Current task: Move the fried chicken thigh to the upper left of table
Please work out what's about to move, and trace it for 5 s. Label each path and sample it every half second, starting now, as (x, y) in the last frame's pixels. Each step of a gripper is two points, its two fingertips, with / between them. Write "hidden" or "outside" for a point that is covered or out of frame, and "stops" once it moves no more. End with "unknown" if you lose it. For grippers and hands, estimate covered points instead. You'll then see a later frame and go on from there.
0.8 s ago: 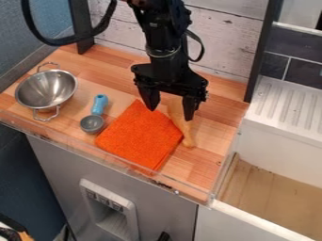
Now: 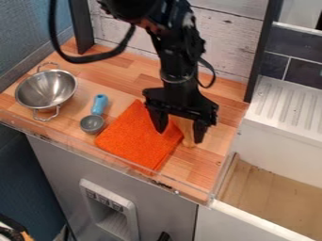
toy fried chicken drumstick: (182, 118) (184, 116) (187, 115) (187, 115) (178, 98) (157, 71) (129, 60) (110, 59) (101, 61) (98, 62) (101, 60)
black robot gripper: (160, 133)/(198, 143) (164, 124)/(198, 134) (168, 116)/(199, 124) (169, 116)/(200, 125) (159, 99)/(192, 104) (142, 80)/(174, 74) (115, 71)/(143, 62) (97, 70)/(123, 61) (86, 71)/(114, 62) (77, 65)/(108, 59) (72, 51)/(105, 46)

